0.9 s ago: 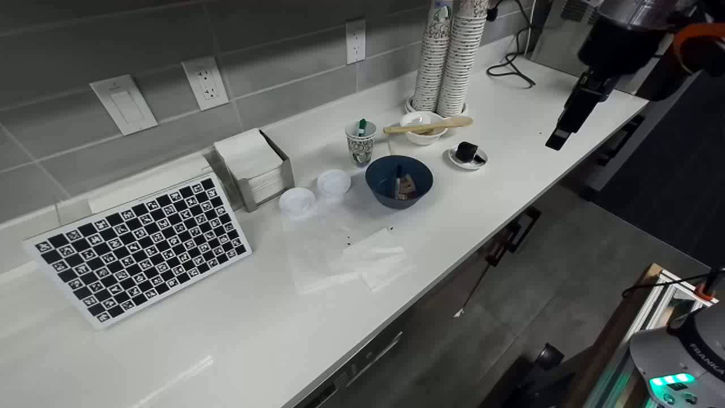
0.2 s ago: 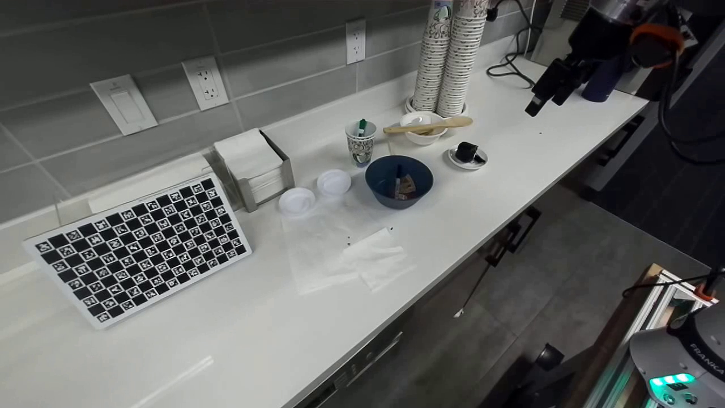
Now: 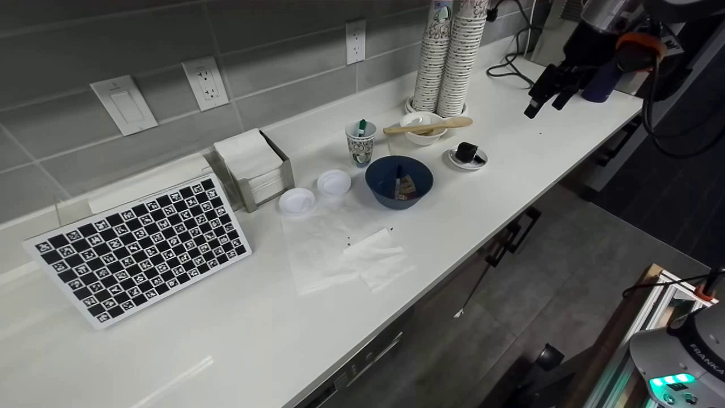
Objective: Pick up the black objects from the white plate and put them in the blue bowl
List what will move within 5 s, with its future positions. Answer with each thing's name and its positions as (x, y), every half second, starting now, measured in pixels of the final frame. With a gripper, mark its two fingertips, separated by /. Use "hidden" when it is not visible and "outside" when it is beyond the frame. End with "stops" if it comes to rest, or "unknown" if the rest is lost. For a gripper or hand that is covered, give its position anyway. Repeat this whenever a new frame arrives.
black block: (466, 152) (466, 152) (466, 152) (466, 152) (466, 152) (466, 152) (466, 151) (448, 158) (420, 171) (391, 183) (386, 185)
gripper: (555, 107)/(530, 115) (545, 109)/(519, 117) (504, 120)/(484, 134) (494, 123)/(475, 136) (485, 137)/(466, 148) (476, 143)/(458, 152) (470, 150)/(462, 155) (467, 137)/(463, 139) (426, 133)/(423, 137) (400, 146)/(396, 156) (428, 122)/(419, 139)

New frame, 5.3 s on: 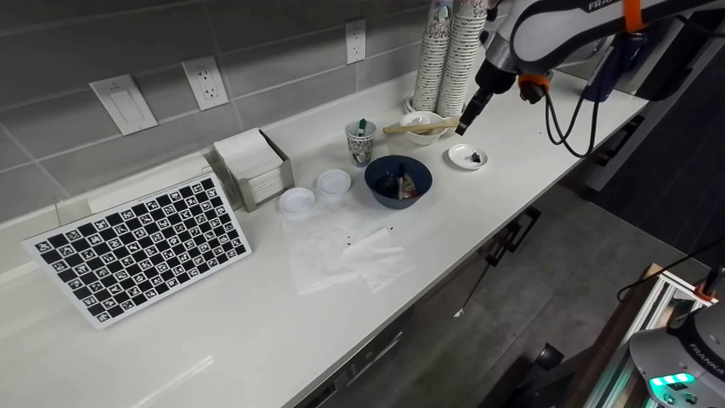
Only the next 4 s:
small black clip: (476, 158) (476, 158) (476, 158) (476, 158) (471, 152) (467, 146) (445, 141) (416, 162) (408, 187)
gripper: (472, 118)/(460, 133) (499, 138)/(479, 147) (496, 145)/(470, 149) (488, 152)/(469, 153) (477, 154)/(473, 154) (476, 151)/(475, 151) (453, 131)/(453, 131) (410, 152)/(409, 153) (436, 154)/(434, 162)

